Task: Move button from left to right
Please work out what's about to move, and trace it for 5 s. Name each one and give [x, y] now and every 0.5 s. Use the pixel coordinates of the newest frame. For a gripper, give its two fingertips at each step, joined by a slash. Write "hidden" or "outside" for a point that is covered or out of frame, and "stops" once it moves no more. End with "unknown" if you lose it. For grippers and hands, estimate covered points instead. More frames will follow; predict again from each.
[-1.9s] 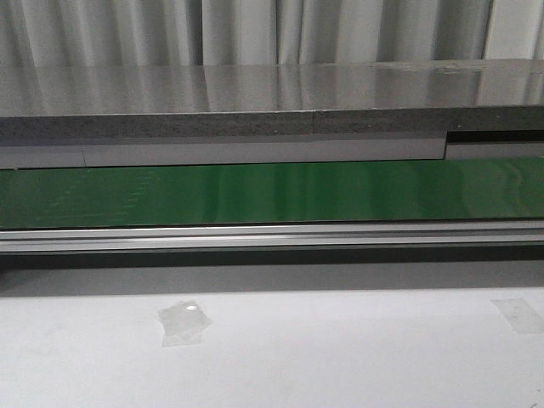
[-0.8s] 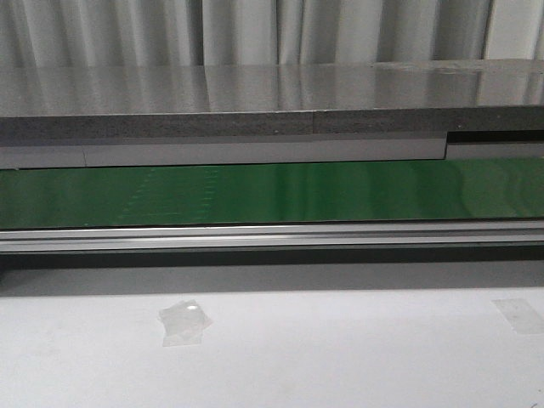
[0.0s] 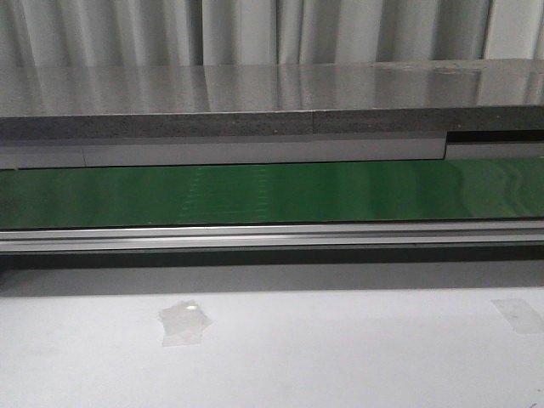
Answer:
yellow push button: hidden hidden hidden hidden hidden [20, 183] [55, 183] [89, 182] [125, 181] [162, 180] [200, 180]

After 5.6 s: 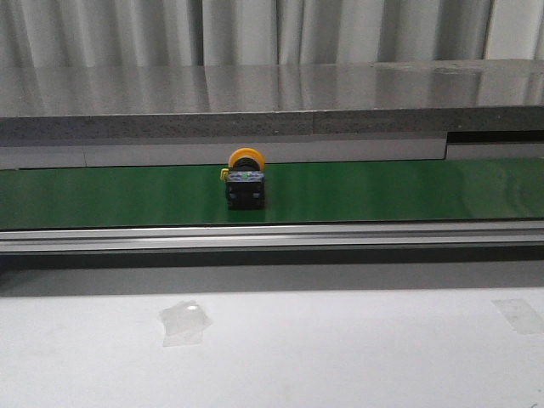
yellow push button: [245, 178] [283, 178] [322, 177] [361, 176] [401, 176] [417, 175] [473, 106] hidden hidden hidden hidden
robot's right gripper: outside outside [483, 57]/outside [400, 116]/[458, 122] [394, 138]/[451, 142] [411, 176]/[445, 176] [446, 96]/[479, 91] outside outside outside outside

